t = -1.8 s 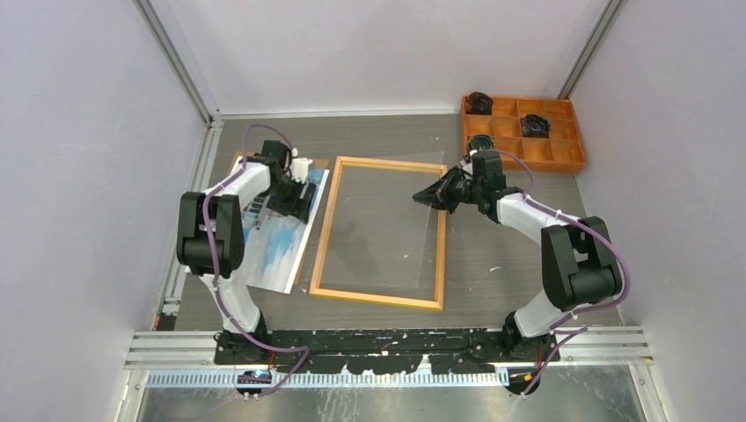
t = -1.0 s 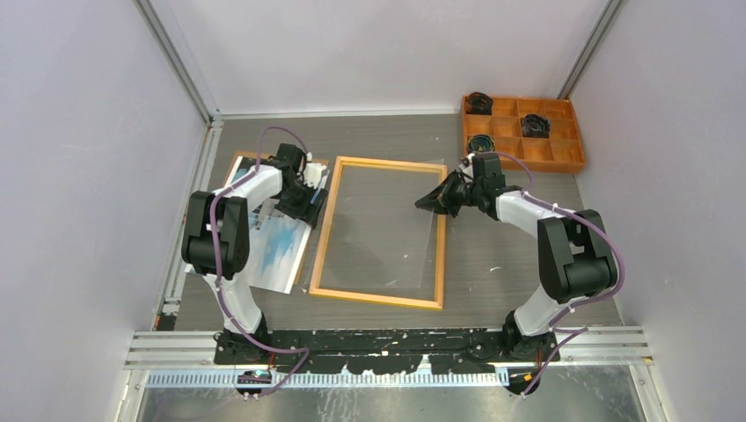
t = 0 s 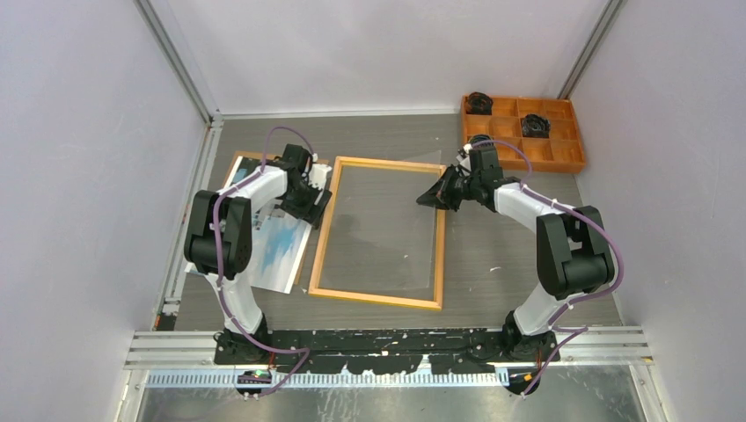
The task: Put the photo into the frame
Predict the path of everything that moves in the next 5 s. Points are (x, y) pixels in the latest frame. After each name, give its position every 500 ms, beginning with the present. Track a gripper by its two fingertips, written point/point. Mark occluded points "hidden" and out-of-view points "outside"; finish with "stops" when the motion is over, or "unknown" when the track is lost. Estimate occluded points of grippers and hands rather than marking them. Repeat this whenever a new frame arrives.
robot's right gripper: (418, 201)/(419, 202) (413, 196)/(413, 196) (411, 194)/(411, 194) (410, 193)/(410, 193) (405, 185)/(405, 185) (401, 184)/(401, 184) (404, 190)/(404, 190) (409, 193)/(409, 194) (407, 192)/(407, 192) (411, 196)/(411, 197) (411, 201)/(413, 203)

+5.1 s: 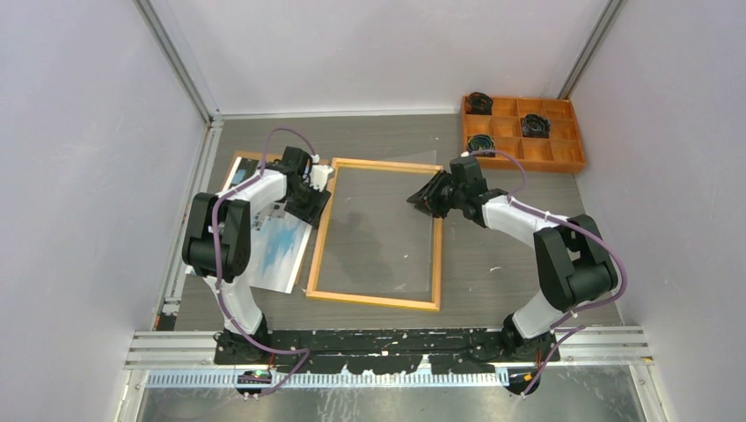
wooden picture frame: (381, 232) (381, 232) (381, 232) (381, 232) (381, 232) (381, 232) (381, 232) (382, 232) (382, 232) (393, 233) (396, 233)
clear glazing sheet: (379, 225) (381, 230) (381, 232) (381, 232) (381, 232) (381, 232) (381, 232) (382, 232) (382, 232) (393, 233) (396, 233)
robot's left gripper: (306, 219)/(319, 226) (306, 219)/(319, 226) (306, 219)/(319, 226) (306, 219)/(319, 226) (306, 219)/(319, 226) (306, 219)/(319, 226) (306, 219)/(319, 226) (306, 219)/(319, 226) (306, 219)/(319, 226) (320, 220)/(332, 228) (236, 183)/(259, 187)
robot's right gripper: (409, 200)/(414, 206) (396, 200)/(421, 215) (403, 208)/(433, 218) (406, 212)/(436, 220) (406, 212)/(436, 220) (405, 214)/(435, 222) (405, 212)/(437, 218) (403, 215)/(434, 220) (407, 205)/(438, 213) (424, 195)/(455, 207) (331, 187)/(363, 194)

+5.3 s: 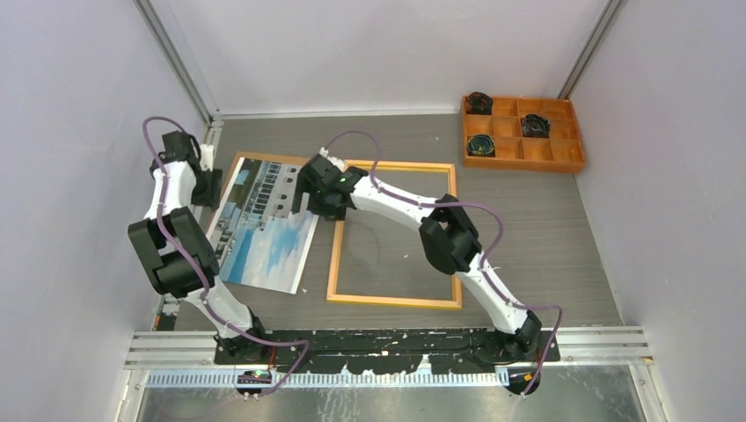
photo of building and sky: (268, 223) (268, 223) (268, 222) (268, 222) (267, 221) (266, 221) (264, 219) (263, 218) (327, 176) (458, 148) (459, 214)
robot's left gripper: (191, 207)/(214, 208) (193, 220)/(213, 222) (200, 224)/(218, 228) (200, 224)/(218, 228) (200, 223)/(218, 228) (200, 223)/(217, 228) (200, 223)/(217, 227) (200, 222)/(221, 228) (201, 216)/(234, 222) (210, 219)/(242, 225) (212, 221)/(244, 228)
robot's right gripper: (296, 211)/(327, 217) (300, 213)/(329, 220) (296, 204)/(323, 213) (294, 200)/(319, 209) (286, 201)/(311, 208) (283, 201)/(307, 206) (292, 193)/(309, 197) (302, 196)/(303, 197) (345, 168)/(345, 168) (490, 129)/(491, 129) (427, 195)/(427, 195)

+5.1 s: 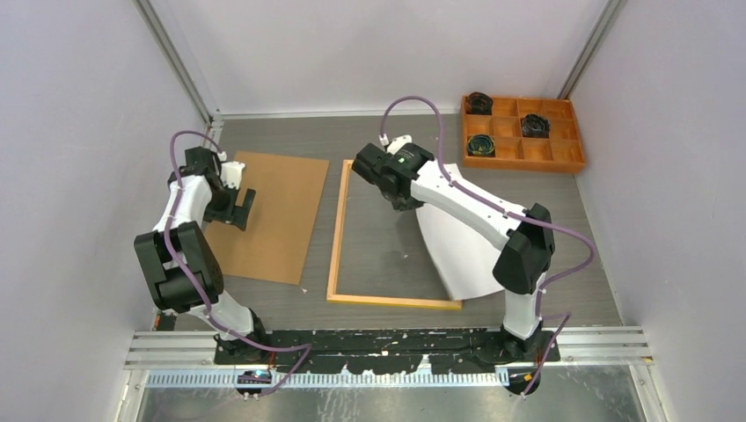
photo of building and sky: (459, 233) (417, 236) (399, 234) stops
robot's left gripper: (212, 221)/(244, 228) (211, 221)/(244, 228) (211, 221)/(243, 228) (211, 221)/(243, 228) (210, 221)/(242, 228) (200, 214)/(233, 221) (170, 208)/(204, 213) (172, 216)/(205, 220) (187, 218)/(217, 222) (188, 217)/(215, 223) (186, 217)/(213, 226)
robot's right gripper: (418, 203)/(418, 203) (376, 194)/(376, 194) (371, 192)/(371, 192) (372, 196)/(373, 196) (351, 201)/(378, 207) (339, 194)/(371, 202) (297, 203)/(328, 212) (299, 209)/(328, 218) (295, 207)/(323, 220) (294, 199)/(319, 216) (286, 179)/(307, 201)

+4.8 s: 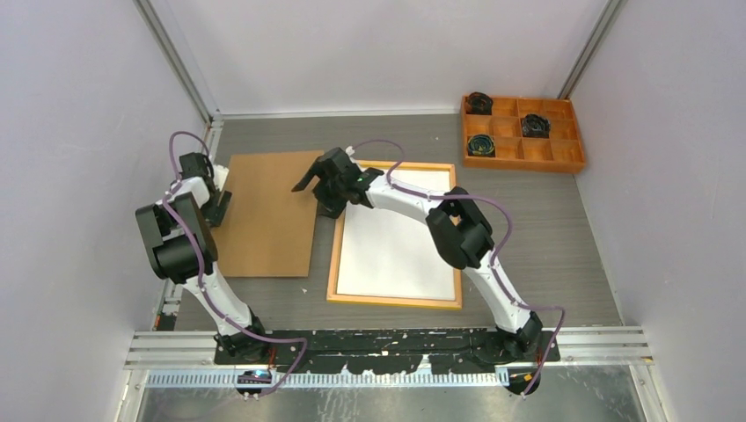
brown backing board: (267, 213) (245, 201) (256, 204) (273, 199) (309, 153) (307, 160) (292, 170) (280, 172) (299, 189) (288, 203) (274, 206)
robot's left gripper: (187, 217)/(214, 225) (193, 218)/(219, 228) (202, 221)/(229, 231) (234, 205)/(260, 219) (258, 201)/(277, 232) (267, 188)/(284, 220) (278, 194)/(284, 208) (272, 184)/(272, 185) (279, 197)/(279, 198) (282, 213)/(282, 214) (282, 217)/(282, 218)
robot's right gripper: (292, 192)/(315, 212) (259, 162)/(272, 187) (266, 188)/(279, 204) (300, 196)/(300, 197) (324, 150)/(325, 151) (318, 165)/(319, 166) (306, 169)/(306, 170) (313, 152)/(333, 176) (370, 192)/(391, 170) (346, 233)/(355, 198) (335, 221)/(336, 207)

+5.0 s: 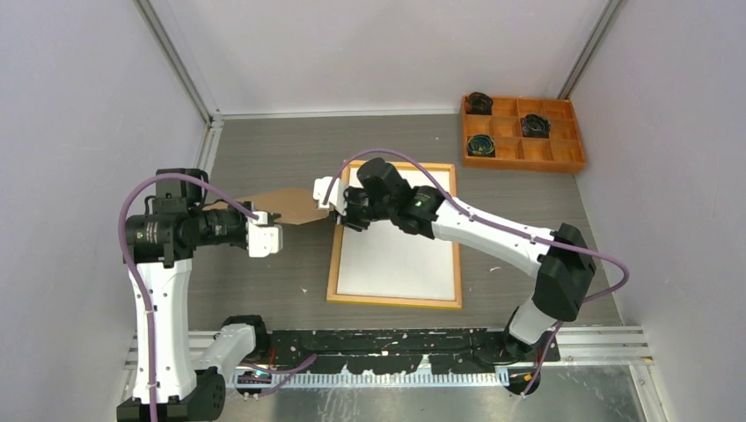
wooden picture frame: (396, 233) (396, 233) (396, 233) (396, 233) (396, 233) (396, 233) (396, 233) (396, 233) (383, 230) (371, 227) (370, 227)
photo of building and sky: (396, 233) (396, 233) (396, 233) (396, 233) (396, 233) (396, 233) (396, 233) (396, 233) (383, 230) (371, 227) (370, 227)
brown backing board: (273, 206) (278, 187) (302, 146) (350, 141) (377, 188) (395, 222) (401, 233) (398, 233) (387, 223) (376, 215) (371, 216)
robot's left gripper: (282, 216)/(282, 217) (270, 160)/(287, 201) (247, 118)/(281, 150) (224, 134)/(263, 149) (251, 176)/(279, 191) (297, 194)/(317, 210) (331, 206)/(344, 212) (338, 209)/(345, 212) (321, 201)/(328, 204) (297, 188)/(313, 198) (291, 185)/(306, 194)
robot's right gripper: (334, 220)/(336, 209) (325, 198)/(325, 197) (339, 172)/(340, 172) (378, 150)/(378, 151) (418, 194)/(418, 194) (429, 219)/(430, 219) (436, 229)/(437, 229) (434, 230)/(434, 230) (425, 219)/(425, 219) (412, 207)/(412, 207) (405, 201)/(405, 201)

